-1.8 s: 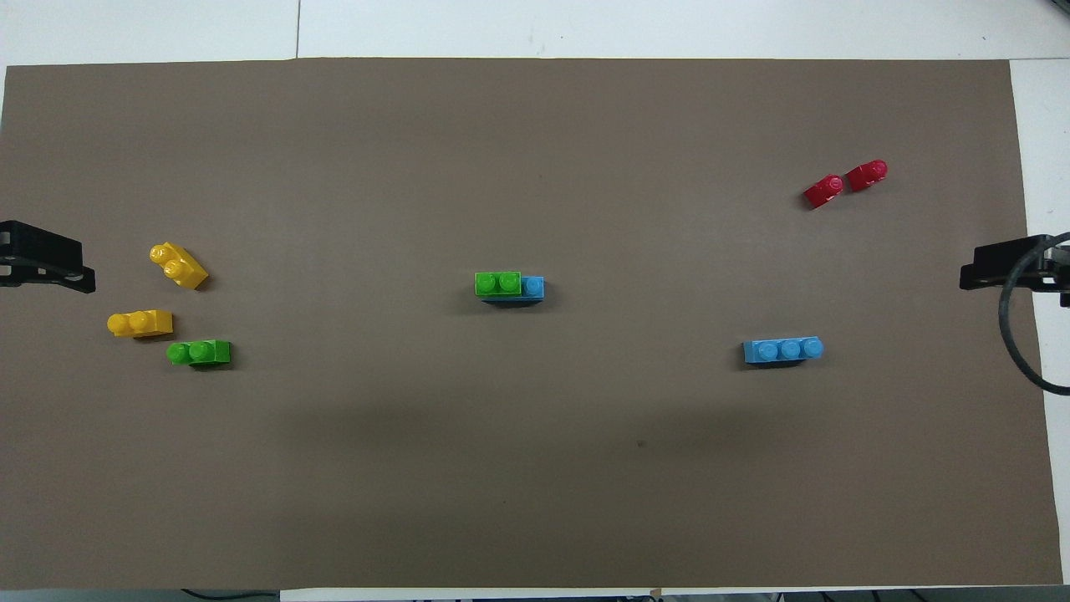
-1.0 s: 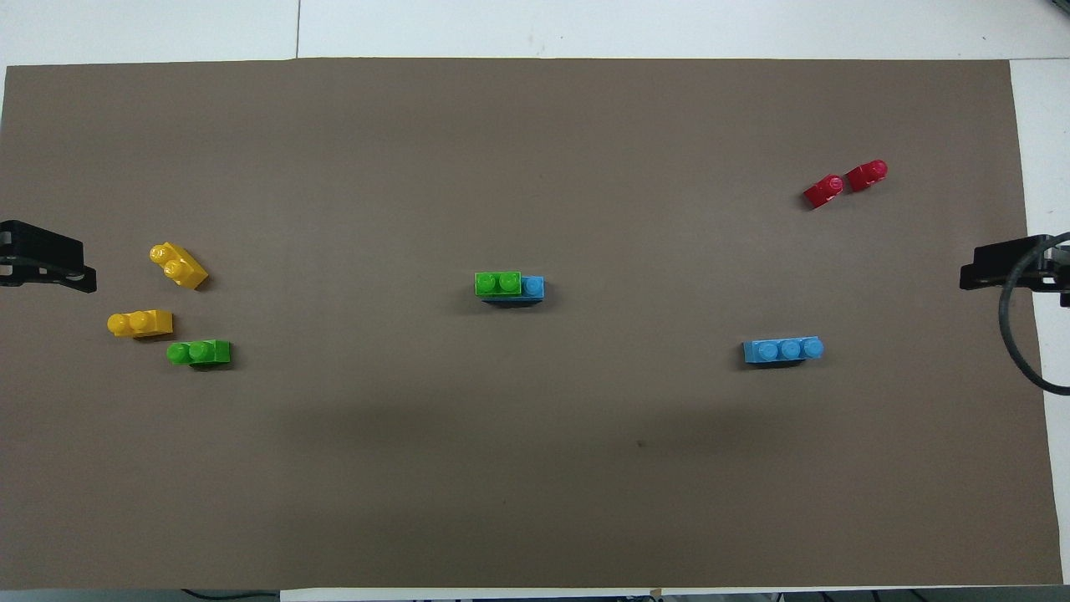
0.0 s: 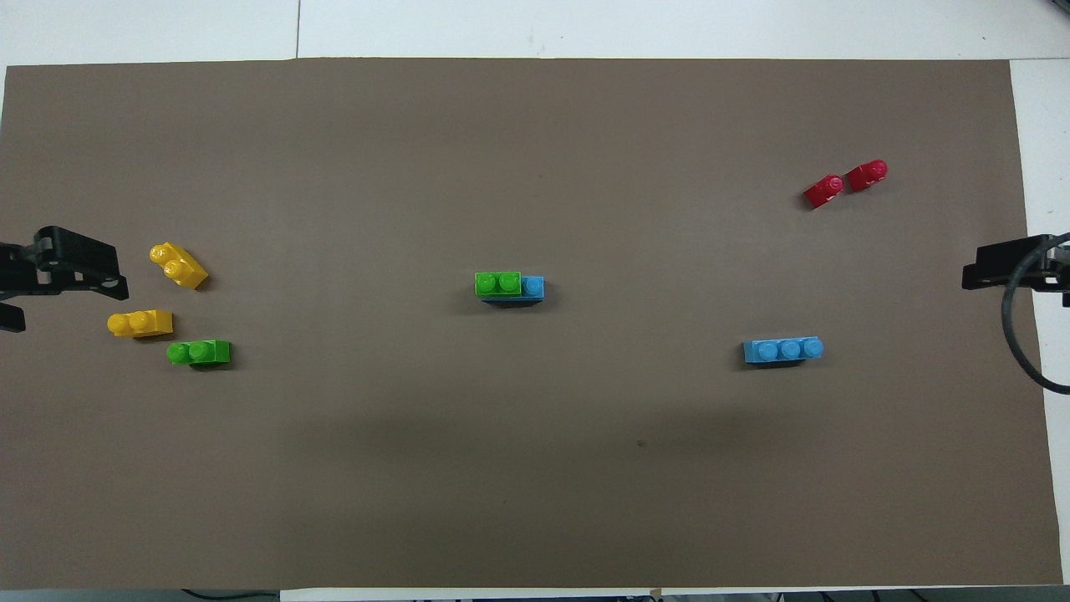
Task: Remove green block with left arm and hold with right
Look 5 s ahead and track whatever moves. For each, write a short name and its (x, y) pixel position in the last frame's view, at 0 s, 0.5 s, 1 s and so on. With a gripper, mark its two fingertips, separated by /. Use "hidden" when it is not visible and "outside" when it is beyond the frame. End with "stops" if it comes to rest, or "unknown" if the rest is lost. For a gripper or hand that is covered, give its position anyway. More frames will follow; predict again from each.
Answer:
robot's left gripper: (119, 288)/(21, 319) (243, 277)/(185, 349) (249, 273)/(196, 348) (252, 270)/(205, 346) (255, 266)/(212, 344) (255, 266)/(212, 344) (259, 261)/(223, 342) (259, 259)/(226, 342) (259, 259)/(226, 342) (307, 259)/(302, 344) (313, 262)/(313, 346)
robot's right gripper: (1065, 295)/(970, 278) (1065, 295)/(970, 278) (1063, 295)/(969, 279) (1017, 300)/(927, 276) (854, 319)/(798, 256) (714, 312)/(697, 240) (640, 315)/(629, 249) (592, 317)/(585, 255) (572, 317)/(568, 258) (555, 318)/(552, 259) (547, 319)/(544, 261)

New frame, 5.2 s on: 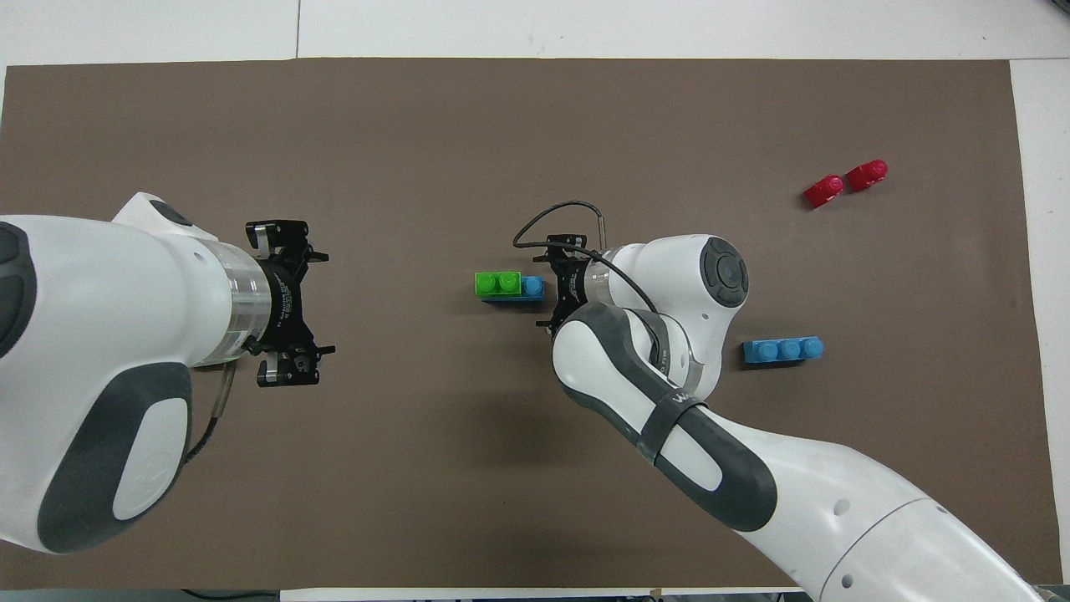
green block: (498, 284) (498, 284) (498, 289) (497, 296) (497, 296) (497, 296) (498, 294) (500, 294) (500, 291) (484, 270) (429, 251)
robot's left gripper: (318, 260)/(324, 343) (393, 266)/(405, 339) (436, 261)/(447, 328) (453, 260)/(465, 324) (479, 273)/(491, 335) (488, 280)/(500, 341) (489, 277)/(502, 336) (491, 280)/(498, 312) (491, 281)/(496, 303) (473, 259)/(479, 282) (416, 241)/(423, 265)
robot's right gripper: (541, 320)/(538, 262) (535, 320)/(532, 267) (529, 304)/(528, 284) stops

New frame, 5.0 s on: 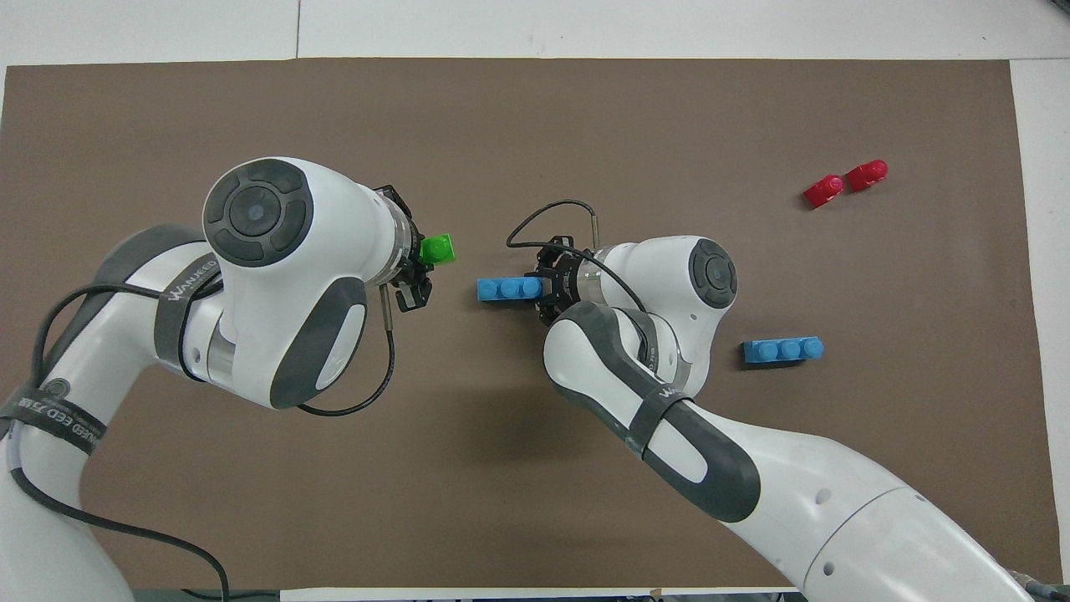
green block: (430, 251) (395, 262) (331, 276) (270, 296) (257, 301) stops
long blue block: (510, 289) (587, 245) (684, 225) (766, 237) (791, 250) (779, 256) (768, 257) stops
robot's left gripper: (416, 241)/(424, 265) (389, 244)/(389, 269) (336, 259)/(328, 282) (260, 283)/(246, 303) (256, 285)/(243, 304) (256, 281)/(245, 300) (252, 280)/(240, 297) (258, 264)/(225, 309) (233, 234)/(195, 286) (202, 225)/(154, 280) (146, 254)/(75, 300)
robot's right gripper: (531, 298)/(530, 277) (581, 267)/(579, 246) (706, 228)/(700, 206) (785, 246)/(779, 225) (808, 263)/(801, 243) (783, 263)/(778, 242) (781, 273)/(774, 241) (795, 272)/(783, 218) (843, 261)/(815, 201) (945, 262)/(879, 226) (1027, 279)/(938, 268)

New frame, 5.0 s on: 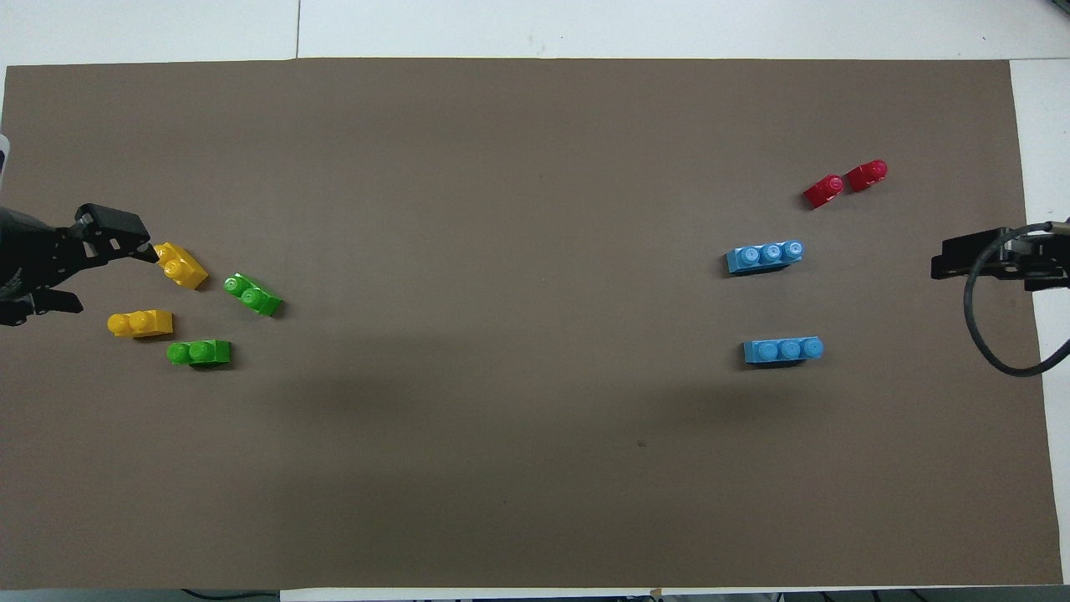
robot's left gripper: (147, 253)/(75, 300) (76, 305)/outside (86, 282)/outside (89, 269)/outside (86, 268)/outside (81, 268)/outside stops
robot's right gripper: (1027, 279)/(938, 268) (1015, 265)/(926, 258) (968, 263)/(879, 267) (916, 283)/(824, 299) (950, 292)/(855, 289) (949, 296)/(854, 292) (976, 283)/(881, 274) (992, 273)/(898, 264) (1030, 273)/(937, 259) (1023, 278)/(931, 264) (1026, 282)/(934, 269)

